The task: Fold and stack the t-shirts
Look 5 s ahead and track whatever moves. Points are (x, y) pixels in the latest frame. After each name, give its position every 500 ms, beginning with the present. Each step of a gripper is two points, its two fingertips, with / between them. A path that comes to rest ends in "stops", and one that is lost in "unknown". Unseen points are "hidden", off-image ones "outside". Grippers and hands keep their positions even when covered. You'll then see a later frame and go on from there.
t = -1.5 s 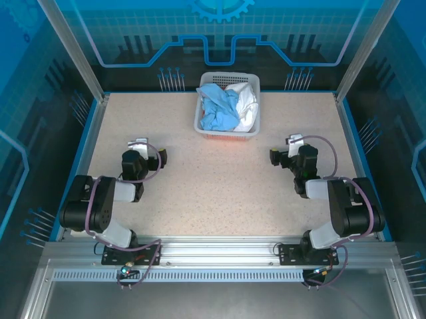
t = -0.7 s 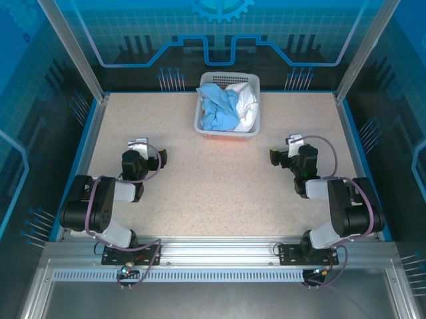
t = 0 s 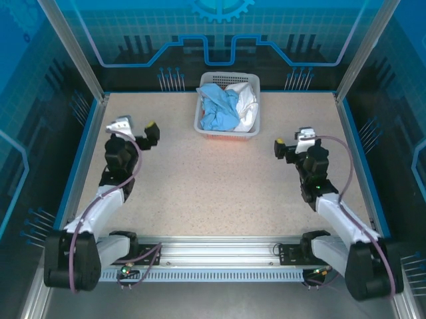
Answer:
light blue t-shirt: (218, 108) (218, 108) (218, 108) (218, 108) (213, 109) (189, 120) (147, 155) (132, 178) (140, 181) stops
white plastic laundry basket: (228, 106) (228, 106) (228, 106) (228, 106) (228, 106) (228, 106) (228, 106) (256, 106) (288, 106) (296, 107) (304, 107)
robot's left gripper: (129, 126)/(152, 123) (152, 121)/(167, 112) (214, 105)/(231, 101) (224, 121)/(228, 121) (232, 90)/(232, 90) (178, 54)/(178, 54) (106, 73)/(107, 73) (148, 121)/(149, 121) (161, 128)/(162, 128) stops
robot's right gripper: (280, 139)/(306, 136) (296, 139)/(315, 150) (253, 159)/(271, 161) (253, 163)/(271, 164) (262, 161)/(280, 164) (261, 147)/(280, 152) (253, 129)/(263, 132) (279, 131)/(281, 131) (325, 128)/(336, 131) (269, 105)/(284, 107) (248, 120)/(260, 121)

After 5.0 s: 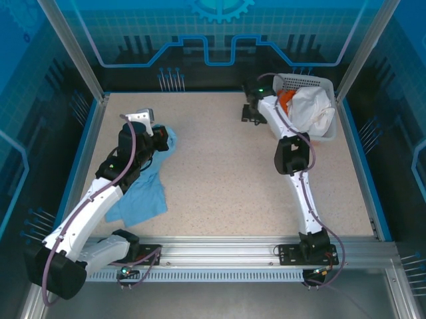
light blue t-shirt: (140, 181) (147, 179) (154, 178) (161, 177) (171, 176) (181, 174) (188, 173) (188, 171) (188, 169) (201, 139) (198, 147)
white plastic laundry basket: (304, 107) (313, 107) (322, 107) (331, 108) stops
robot's left gripper: (163, 128)/(163, 128) (165, 129)/(165, 129) (175, 131)/(176, 131) (210, 136)/(210, 136) (220, 129)/(224, 127) (178, 147)/(190, 137) (180, 179)/(190, 166) (189, 176)/(193, 169) (184, 149)/(184, 149) (160, 95)/(160, 95) (140, 76)/(140, 76)
robot's right gripper: (247, 120)/(259, 121) (276, 116)/(287, 121) (224, 123)/(235, 124) (210, 164)/(216, 163) (214, 158)/(215, 158) (243, 155)/(243, 155) (244, 161)/(244, 161) (245, 161)/(245, 161) (251, 158)/(251, 158) (265, 123)/(265, 123) (267, 104)/(268, 104)

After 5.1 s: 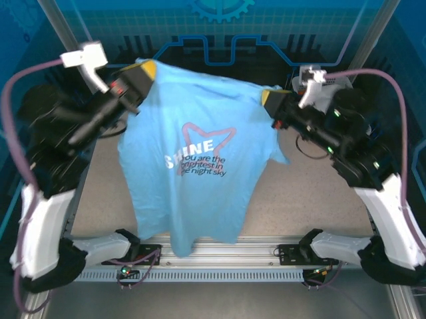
light blue t-shirt: (197, 150) (212, 156) (228, 161) (232, 163) (222, 163) (205, 162) (202, 159) (202, 159) (204, 158) (211, 153) (215, 156)
robot's left gripper: (155, 62)/(155, 62) (186, 92)/(203, 81) (183, 126)/(197, 117) (190, 183)/(202, 176) (177, 180)/(188, 171) (160, 160)/(171, 150) (153, 161)/(166, 148) (176, 177)/(191, 167) (172, 183)/(182, 170) (172, 152)/(184, 141) (186, 135)/(200, 127)
robot's right gripper: (264, 92)/(265, 92) (261, 90)/(274, 98) (266, 116)/(282, 126) (262, 183)/(275, 190) (240, 186)/(253, 195) (203, 178)/(216, 190) (199, 174)/(213, 186) (253, 143)/(264, 154) (259, 148)/(269, 155) (254, 180)/(264, 191) (236, 191)/(251, 206)

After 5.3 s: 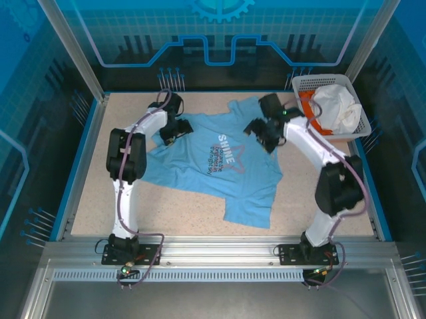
robot's left gripper: (173, 142)/(188, 134) (162, 135)/(173, 127) (158, 136)/(168, 128) (147, 130)/(162, 119) (143, 145)/(156, 134) (136, 190)/(145, 178) (133, 186)/(140, 175) (135, 187)/(139, 182) (136, 187)/(136, 186) stops
robot's right gripper: (248, 136)/(262, 148) (248, 124)/(254, 127) (248, 119)/(254, 122) (250, 106)/(261, 115) (248, 115)/(263, 125) (266, 203)/(276, 210) (263, 218)/(271, 223) (262, 217)/(269, 222) (262, 219)/(269, 223) (263, 219)/(268, 223) (260, 213)/(264, 216)

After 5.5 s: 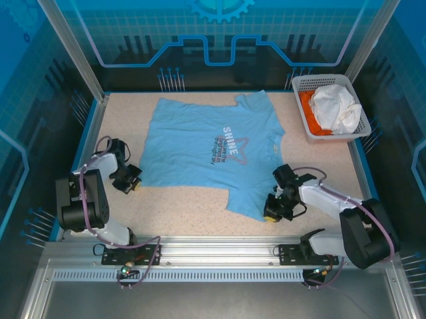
light blue t-shirt: (218, 151) (220, 156) (220, 147) (219, 141) (218, 138) (217, 137) (217, 137) (218, 143) (219, 153) (221, 163) (221, 165)
robot's left gripper: (137, 186)/(137, 186) (139, 194)/(139, 193) (138, 159)/(138, 158) (147, 139)/(147, 139) (145, 142)/(145, 142) (138, 143)/(145, 135) (169, 147)/(173, 144) (167, 161)/(171, 158) (157, 185)/(162, 181) (146, 191)/(155, 185) (201, 168)/(213, 168)
robot's right gripper: (266, 218)/(266, 218) (271, 226)/(271, 226) (267, 179)/(267, 179) (265, 150)/(265, 150) (262, 142)/(262, 142) (259, 134)/(265, 142) (266, 152)/(267, 153) (263, 170)/(264, 171) (264, 191)/(268, 193) (267, 192)/(276, 198) (265, 182)/(273, 188)

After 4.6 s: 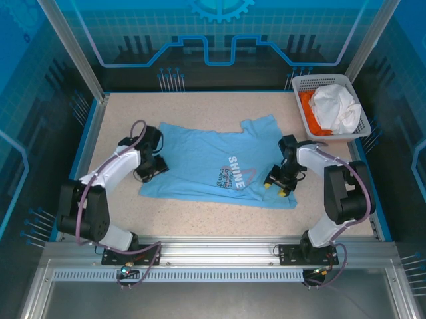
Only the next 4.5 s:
robot's left gripper: (151, 178)/(163, 172) (206, 172)/(218, 172) (201, 182)/(213, 183) (198, 183)/(209, 184) (196, 182)/(207, 184) (191, 181)/(204, 183) (187, 179)/(202, 182) (185, 177)/(201, 181) (175, 177)/(189, 179) (152, 194)/(164, 190)
robot's right gripper: (268, 188)/(277, 194) (264, 187)/(272, 192) (258, 195)/(265, 199) (259, 197)/(262, 199) (260, 194)/(260, 194) (253, 176)/(254, 176) (245, 165)/(246, 165) (234, 157)/(241, 161) (251, 171)/(260, 177) (273, 199)/(284, 207)

